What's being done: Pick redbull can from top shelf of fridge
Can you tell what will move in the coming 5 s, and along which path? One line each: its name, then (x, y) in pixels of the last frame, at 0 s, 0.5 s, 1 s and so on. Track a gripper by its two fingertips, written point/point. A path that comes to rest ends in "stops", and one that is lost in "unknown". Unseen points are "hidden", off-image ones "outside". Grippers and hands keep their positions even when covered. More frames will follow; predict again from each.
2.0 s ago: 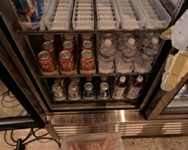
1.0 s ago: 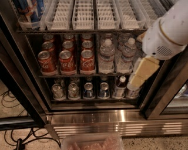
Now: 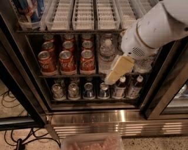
white gripper with yellow fingers: (108, 83)/(121, 34) (83, 83)/(106, 33) (64, 81)/(93, 29) (47, 79)/(83, 25) (30, 77)/(73, 21) (12, 73)/(62, 13) (11, 72)/(61, 12) (3, 66)/(56, 12) (0, 58)/(54, 14) (0, 51)/(58, 16) (0, 48)/(64, 18)

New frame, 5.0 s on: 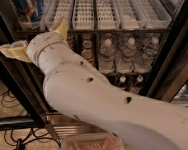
white gripper with yellow fingers: (0, 48)/(64, 18) (3, 41)/(54, 17) (6, 33)/(45, 16) (2, 29)/(38, 12) (2, 24)/(34, 7) (2, 20)/(34, 3) (4, 18)/(35, 1) (7, 16)/(36, 0) (11, 13)/(35, 1) (13, 11)/(34, 1) (13, 11)/(33, 1)

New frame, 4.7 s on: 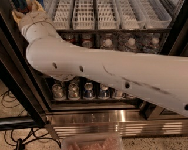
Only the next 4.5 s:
blue and silver Red Bull can: (26, 12) (26, 12) hidden hidden hidden (49, 6) (56, 11) (63, 16) (70, 17) (80, 20)
white gripper with yellow fingers: (13, 11)/(34, 1) (13, 11)/(33, 1) (11, 8)/(31, 0) (7, 4)/(28, 0) (4, 0)/(26, 0) (27, 0)/(45, 0) (41, 6)/(56, 2) (49, 12)/(61, 5) (56, 15)/(68, 7) (66, 18)/(76, 11)

